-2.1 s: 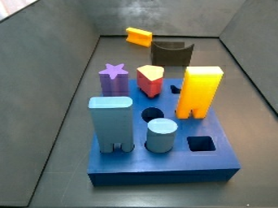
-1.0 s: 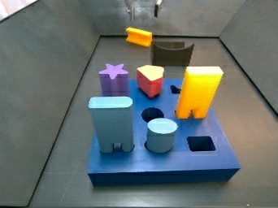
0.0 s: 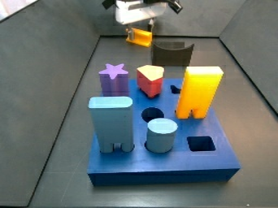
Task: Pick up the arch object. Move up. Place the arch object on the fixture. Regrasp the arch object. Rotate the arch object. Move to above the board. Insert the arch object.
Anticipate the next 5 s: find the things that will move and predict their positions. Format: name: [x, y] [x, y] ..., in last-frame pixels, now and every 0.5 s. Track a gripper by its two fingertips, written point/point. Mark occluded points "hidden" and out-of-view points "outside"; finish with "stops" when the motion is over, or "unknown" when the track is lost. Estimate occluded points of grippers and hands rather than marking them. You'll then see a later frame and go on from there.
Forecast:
yellow arch block: [139, 37] [139, 37] [136, 39] [135, 39] [135, 36] [135, 26] [136, 15] [136, 5] [138, 0] [148, 0] [158, 0]
gripper: [149, 35]/[134, 40] [146, 41]/[131, 47] [140, 43]/[134, 46] [140, 44]/[133, 46] [140, 42]/[133, 44] [140, 31]/[133, 34] [141, 22]/[133, 24] [141, 11]/[133, 12] outside outside/[141, 1] [164, 4]/[152, 5]

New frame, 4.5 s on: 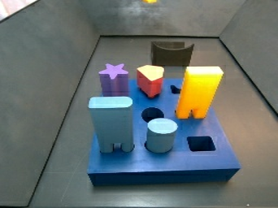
yellow arch block: [148, 0] [158, 0] [168, 0] [179, 0] [177, 2] [175, 6] [174, 19] [172, 35] [172, 41] stops
gripper: outside/[141, 1] [164, 4]/[152, 5] [173, 6]/[161, 5] [185, 6]/[171, 7] [184, 5]/[170, 6] [184, 5]/[171, 6] [180, 27]/[168, 26] [179, 47]/[167, 47] [188, 45]/[162, 44] [192, 25]/[164, 25] [199, 7]/[167, 5]

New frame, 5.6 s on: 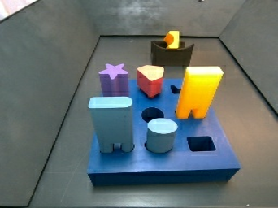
yellow arch block: [172, 41] [172, 41] [172, 41] [172, 41] [172, 41] [172, 41] [172, 41] [172, 41] [170, 40] [161, 32] [146, 13]
gripper: [200, 2]/outside [198, 2]/outside [197, 0]/outside outside outside [192, 2]/[162, 1] [186, 24]/[159, 23] [184, 40]/[158, 40] [179, 46]/[164, 46] [169, 33]/[158, 33] [156, 11]/[143, 11]

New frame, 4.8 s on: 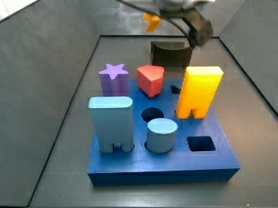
yellow arch block: [152, 20] [137, 2] hidden [113, 0] [113, 0] [112, 1] stops
gripper: [162, 20]/[149, 20] outside outside outside outside outside outside outside outside outside outside

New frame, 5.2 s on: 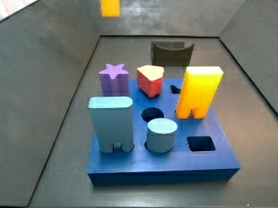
yellow arch block: [110, 2] [111, 17] [112, 33] [114, 42] [114, 46] stops
gripper: outside [110, 14]/[112, 9] [112, 32]/[113, 27] [114, 46]/[115, 41] [113, 50]/[116, 38] [113, 50]/[116, 38] [113, 50]/[116, 38] [114, 49]/[116, 36] [111, 29]/[114, 18] [114, 27]/[109, 16] [119, 26]/[105, 17]

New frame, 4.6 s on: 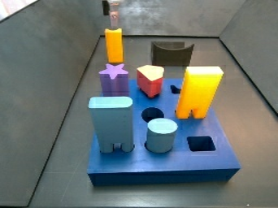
yellow arch block: [114, 46] [114, 46] [114, 46] [114, 46] [114, 46] [114, 46] [112, 44] [107, 33] [100, 15] [96, 5] hidden
gripper: [115, 27]/[108, 17] [120, 26]/[104, 17] [123, 24]/[101, 19] [126, 23]/[98, 20] [125, 24]/[97, 23] [126, 38]/[99, 38] [119, 46]/[107, 46] [113, 34]/[101, 34] [107, 15]/[93, 15] outside outside

